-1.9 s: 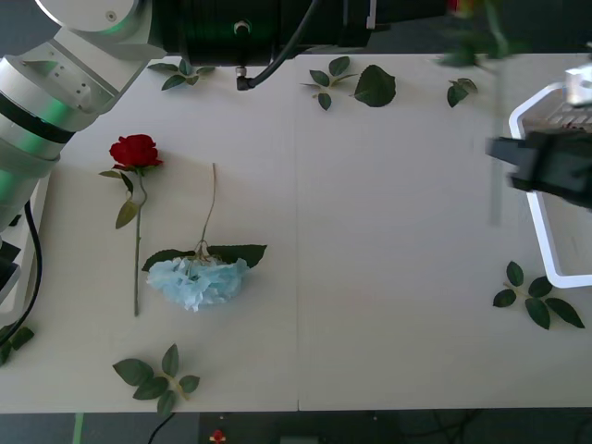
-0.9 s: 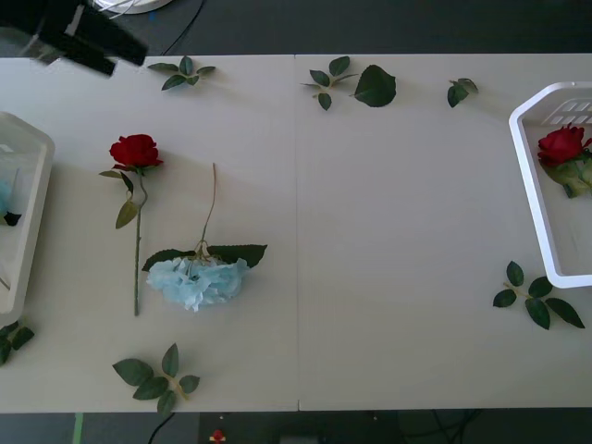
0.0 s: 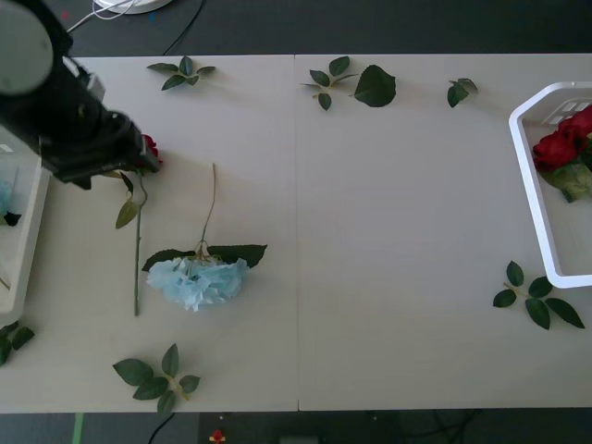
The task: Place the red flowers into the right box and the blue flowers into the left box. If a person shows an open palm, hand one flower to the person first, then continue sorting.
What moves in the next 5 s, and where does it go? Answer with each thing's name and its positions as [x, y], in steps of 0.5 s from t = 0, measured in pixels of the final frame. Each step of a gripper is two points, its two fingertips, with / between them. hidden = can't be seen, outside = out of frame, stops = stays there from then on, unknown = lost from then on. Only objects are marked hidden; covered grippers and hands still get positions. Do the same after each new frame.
red rose with long stem: [135, 213] [135, 213] [135, 213] [135, 213] [137, 212] [137, 200] [118, 152] [119, 81] [229, 44] [311, 28] [358, 40]
left gripper: [116, 176]/[157, 166] [122, 189]/[151, 182] [128, 197]/[154, 192] [133, 205]/[161, 203] [140, 208]/[164, 208] [143, 187]/[150, 186] [123, 136]/[129, 134] [128, 62]/[132, 57] [248, 22]/[246, 15] [327, 1]/[324, 0] [383, 7]/[380, 0]
right gripper: outside outside [533, 162]/[540, 154] [454, 195]/[466, 164] [388, 221]/[403, 172] [385, 223]/[395, 174] [396, 217]/[402, 168] [400, 194]/[409, 146] [379, 167]/[388, 127] [367, 151]/[380, 113] [359, 131]/[372, 104]

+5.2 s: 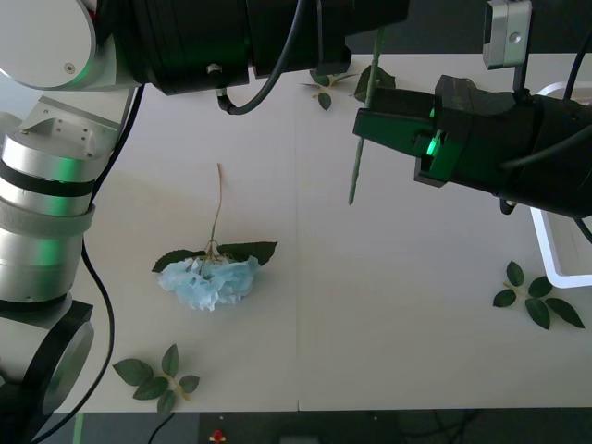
red rose with long stem: [377, 44] [376, 55] [444, 76] [512, 96] [566, 113] hidden hidden hidden hidden hidden hidden
left gripper: [405, 9]/[402, 0] [407, 9]/[404, 0] [411, 13]/[409, 1] [415, 16]/[414, 1] [386, 18]/[385, 2] [226, 15]/[220, 1] [130, 14]/[120, 0] outside [143, 67]/[184, 59] [132, 164]/[156, 163] [167, 188]/[190, 188]
right gripper: [355, 123]/[369, 100] [361, 112]/[364, 104] [432, 133]/[436, 126] [503, 154]/[507, 148] [561, 171]/[564, 166] outside outside outside [530, 151]/[555, 129] [461, 165]/[479, 120] [425, 222]/[429, 152]

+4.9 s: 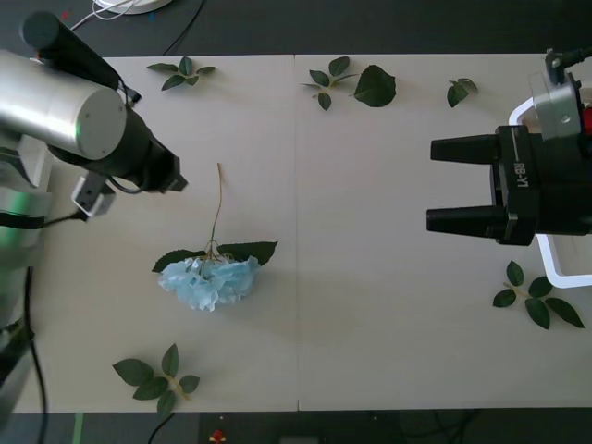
light blue flower: [214, 251] [214, 251] [214, 251] [210, 253] [172, 247] [112, 185] [97, 109] hidden hidden hidden hidden
left gripper: [161, 185]/[184, 184] [192, 202]/[215, 204] [213, 211]/[237, 215] [225, 209]/[240, 212] [205, 217]/[211, 219] [157, 193]/[164, 194] [141, 146]/[147, 148] outside outside outside outside
right gripper: [426, 220]/[431, 150] [421, 231]/[422, 159] [405, 219]/[408, 151] [392, 236]/[397, 165] [395, 233]/[401, 161] stops

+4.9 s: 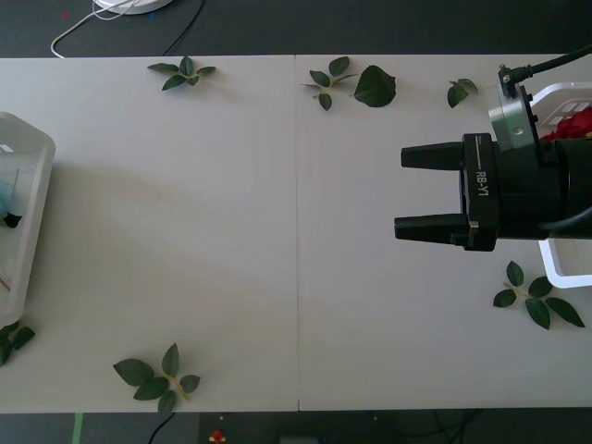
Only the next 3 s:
left gripper: outside outside outside outside [11, 179]/[0, 97] [102, 218]/[89, 132] [172, 255]/[161, 166]

